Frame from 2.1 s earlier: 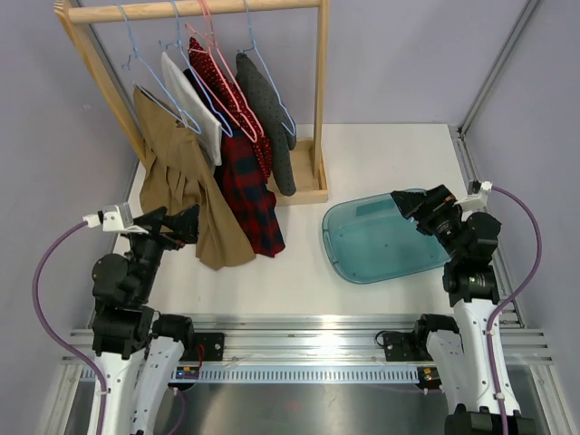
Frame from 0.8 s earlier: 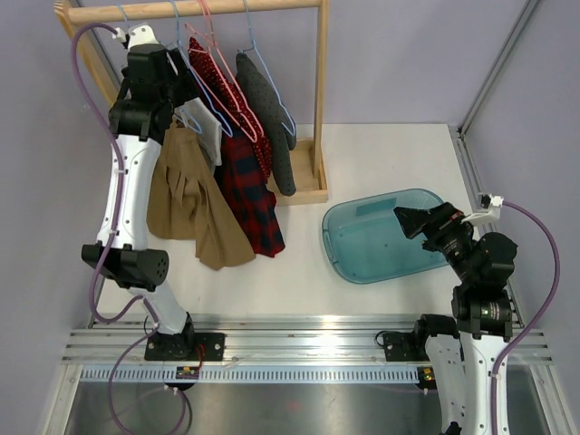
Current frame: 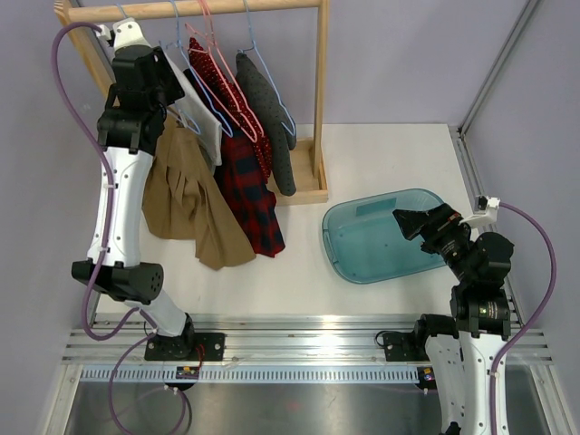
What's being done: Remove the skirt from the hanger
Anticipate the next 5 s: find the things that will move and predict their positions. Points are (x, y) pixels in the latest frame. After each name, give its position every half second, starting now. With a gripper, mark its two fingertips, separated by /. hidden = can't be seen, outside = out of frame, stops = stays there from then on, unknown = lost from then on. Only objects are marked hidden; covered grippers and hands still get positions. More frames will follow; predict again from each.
tan pleated skirt: (188, 192) (189, 192) (190, 190) (199, 205) (197, 211) (204, 231) (223, 253) (248, 264) (269, 263) (279, 245) (327, 225)
light blue wire hanger: (157, 80) (157, 79) (159, 77) (159, 88) (158, 102) (168, 118) (185, 131) (197, 138) (197, 152) (192, 212) (212, 236)
white skirt: (193, 109) (195, 110) (199, 114) (197, 113) (197, 112) (196, 111) (201, 108) (217, 105) (224, 110) (199, 116) (202, 116)
light blue wire hanger: (196, 74) (197, 74) (200, 73) (198, 74) (198, 74) (198, 74) (203, 72) (215, 67) (218, 67) (202, 74) (203, 74)
red plaid skirt: (241, 177) (242, 177) (243, 179) (243, 179) (243, 179) (242, 179) (240, 175) (246, 169) (256, 169) (244, 174) (246, 176)
pink wire hanger: (222, 78) (223, 78) (224, 77) (224, 77) (224, 77) (224, 77) (226, 75) (234, 71) (240, 70) (231, 74) (232, 74)
robot's left gripper: (152, 88)/(170, 81) (164, 88)/(165, 88) (162, 75)/(162, 75) (154, 85)/(155, 85) (156, 107)/(157, 107) (164, 121)/(164, 121) (183, 129)/(183, 129) (174, 148)/(175, 148) (164, 148)/(164, 148) (189, 206)/(189, 206) (202, 242)/(202, 242)
robot's right gripper: (396, 210)/(415, 220) (392, 211)/(409, 220) (372, 177)/(389, 181) (218, 206)/(244, 185) (176, 200)/(204, 181) (185, 197)/(185, 197) (205, 220)/(205, 220) (218, 242)/(218, 242) (240, 254)/(240, 254) (277, 190)/(277, 190) (368, 178)/(368, 178)

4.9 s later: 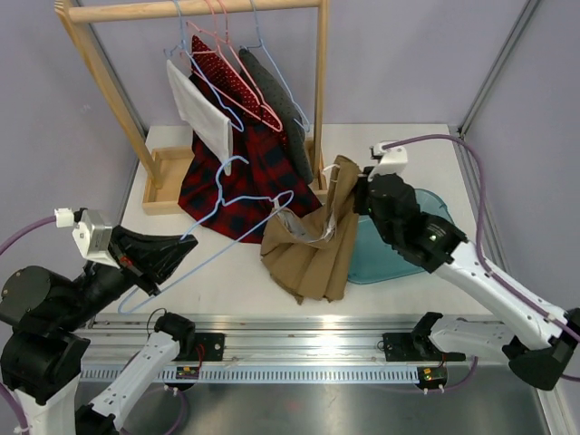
tan pleated skirt: (314, 237) (384, 171) (432, 132) (432, 156) (423, 191) (398, 213) (395, 218) stops
light blue wire hanger: (208, 234) (226, 246) (213, 247) (204, 238) (187, 223) (151, 155) (135, 90) (129, 80) (130, 83) (127, 82) (122, 82)
teal plastic bin: (391, 236) (418, 229) stops
robot's left gripper: (197, 236)/(197, 237) (210, 252)/(210, 252) (200, 248)/(201, 248) (200, 245)/(201, 245) (185, 225)/(185, 225) (138, 157)/(138, 157) (137, 80)/(137, 80) (135, 62)/(135, 62) (134, 96)/(135, 95) (104, 93)/(135, 82) (175, 85)/(204, 81)
robot's right gripper: (358, 184)/(358, 184) (418, 97)/(418, 97) (467, 71)/(467, 71) (503, 59)/(503, 59) (461, 129)/(461, 129) (388, 186)/(420, 199) (369, 217)/(396, 227) (366, 226)/(392, 233) (366, 231)/(392, 238) stops

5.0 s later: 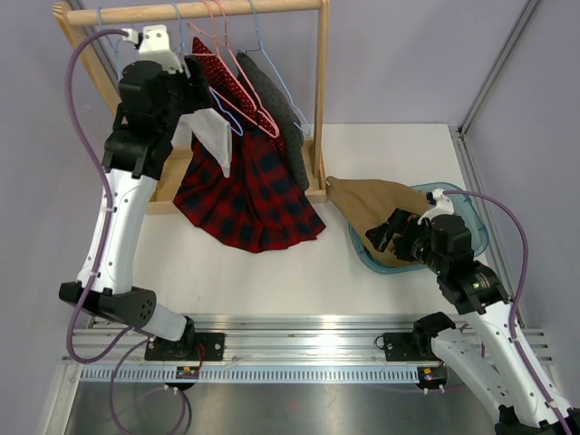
white skirt: (202, 118) (202, 118) (198, 118) (179, 114) (178, 132) (184, 142) (197, 175) (269, 221) (373, 174) (384, 189) (367, 218)
light blue wire hanger: (203, 77) (202, 77) (192, 77) (155, 84) (153, 97) (159, 106) (151, 111) (136, 114) (136, 123) (147, 119) (158, 103)
robot's left gripper: (176, 85)/(205, 81) (204, 94)/(220, 93) (198, 96)/(198, 95) (155, 87)/(156, 87) (164, 119)/(164, 119) (160, 128)/(160, 128) (158, 134)/(159, 134) (134, 136)/(134, 136) (141, 148)/(142, 148) (148, 151)/(149, 151) (166, 123)/(167, 123)
robot's right gripper: (368, 233)/(394, 239) (369, 233)/(396, 240) (359, 230)/(385, 234) (272, 191)/(297, 179) (183, 204)/(209, 189) (176, 202)/(202, 188) (203, 212)/(203, 212) (280, 267)/(280, 267) (399, 118)/(399, 118) (391, 187)/(391, 187) (362, 226)/(391, 239)

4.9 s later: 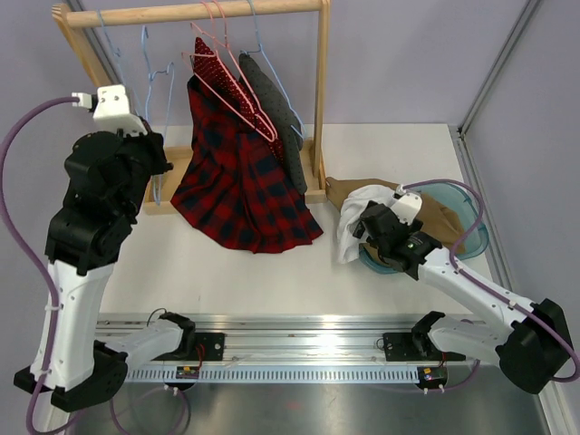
light blue wire hanger: (158, 113) (158, 74) (169, 77) (169, 77) (169, 77) (169, 77) (169, 77) (169, 77) (166, 77) stops
red plaid skirt: (242, 181) (242, 181) (242, 180) (242, 179) (242, 179) (242, 179) (242, 179) (242, 179) (237, 179) (230, 179) (227, 179)
pink wire hanger: (228, 80) (228, 80) (228, 77) (228, 77) (228, 77) (228, 77) (228, 77) (228, 77) (222, 78) (215, 78) (210, 78)
robot's left gripper: (160, 135)/(160, 135) (159, 81)/(160, 81) (174, 97)/(175, 97) (151, 98)/(178, 89) (194, 92)/(222, 88) (226, 95)/(251, 92) (234, 89)/(260, 86) (229, 91)/(249, 88) (219, 93)/(236, 91) (201, 97)/(217, 94) (214, 97)/(216, 97)
robot's right gripper: (364, 226)/(394, 238) (359, 225)/(387, 237) (357, 226)/(384, 238) (356, 228)/(383, 240) (355, 231)/(382, 242) (358, 236)/(386, 247) stops

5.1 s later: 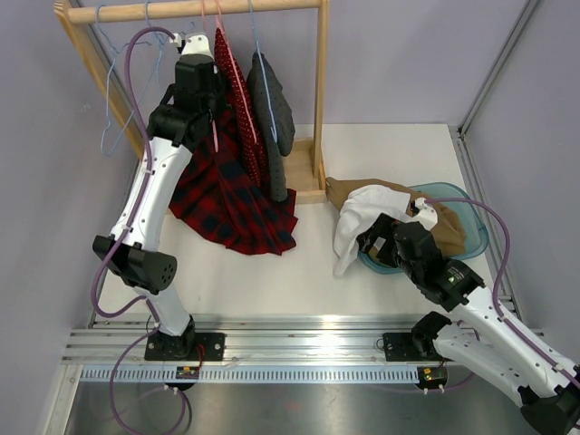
white skirt: (367, 223) (367, 225) (367, 227) (367, 227) (367, 226) (371, 225) (371, 225) (372, 224) (371, 226) (376, 228) (396, 249)
light blue wire hanger: (163, 77) (161, 77) (161, 77) (161, 77) (163, 77) (167, 77) (171, 77) (175, 74) stops
red plaid skirt: (227, 179) (219, 168) (207, 163) (217, 164) (218, 178) (227, 226) (245, 210) (252, 213) (268, 214) (314, 220) (388, 196)
pink wire hanger: (208, 78) (197, 76) (182, 80) (187, 82) (186, 93) (200, 104) (213, 101) (209, 168) (217, 222) (227, 240) (220, 230)
robot's left gripper: (215, 97)/(215, 97) (204, 84)/(205, 84) (191, 87)/(192, 87) (200, 88)/(200, 88) (202, 107)/(202, 107) (211, 126)/(211, 126) (212, 121)/(212, 121) (201, 215)/(202, 215) (212, 255)/(213, 255) (219, 265)/(219, 265) (214, 250)/(214, 250)
robot's right gripper: (359, 237)/(387, 248) (349, 224)/(378, 231) (270, 188)/(298, 175) (207, 207)/(233, 190) (213, 204)/(213, 204) (219, 247)/(219, 247) (240, 267)/(240, 267) (251, 203)/(251, 203) (289, 186)/(289, 186) (379, 185)/(379, 185) (471, 98)/(471, 98)

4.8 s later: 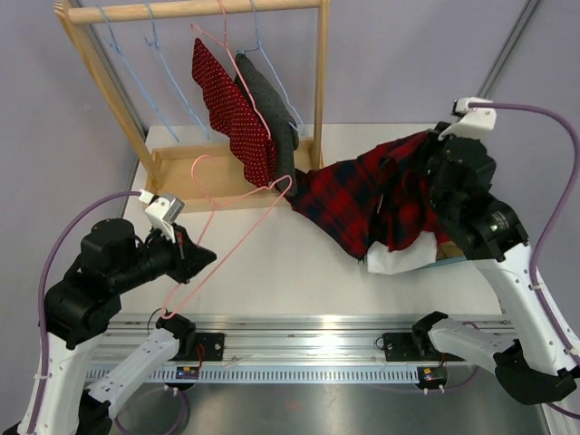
light blue wire hanger: (136, 77) (136, 77) (136, 77) (136, 77) (135, 77) (129, 77) (125, 79) (122, 80) (122, 80) (127, 80) (132, 78)
white skirt: (399, 247) (391, 253) (387, 256) stops
light blue wire hanger: (178, 74) (175, 74) (176, 74) (175, 74) (170, 76) (166, 76) (164, 77) (162, 77) (165, 77) (169, 77) (173, 77)
red plaid skirt: (381, 195) (403, 199) (413, 204) stops
pink wire hanger: (223, 231) (213, 227) (197, 202) (185, 149) (180, 113) (189, 83) (189, 76) (191, 78) (196, 77) (200, 77) (204, 76)
robot's left gripper: (216, 254)/(217, 254) (209, 248)/(210, 248) (191, 225)/(192, 225) (192, 160)/(193, 160) (178, 150)/(178, 150) (196, 84)/(197, 84) (194, 94)/(194, 94) (177, 106)/(206, 102) (214, 103)/(244, 101) (228, 99)/(256, 96) (233, 92)/(257, 88)
robot's right gripper: (426, 138)/(426, 138) (495, 93)/(495, 93) (418, 210)/(418, 210) (386, 204)/(411, 221) (382, 205)/(407, 221) (382, 211)/(407, 226) (381, 218)/(405, 232) (380, 220)/(404, 234) (381, 225)/(405, 238) stops

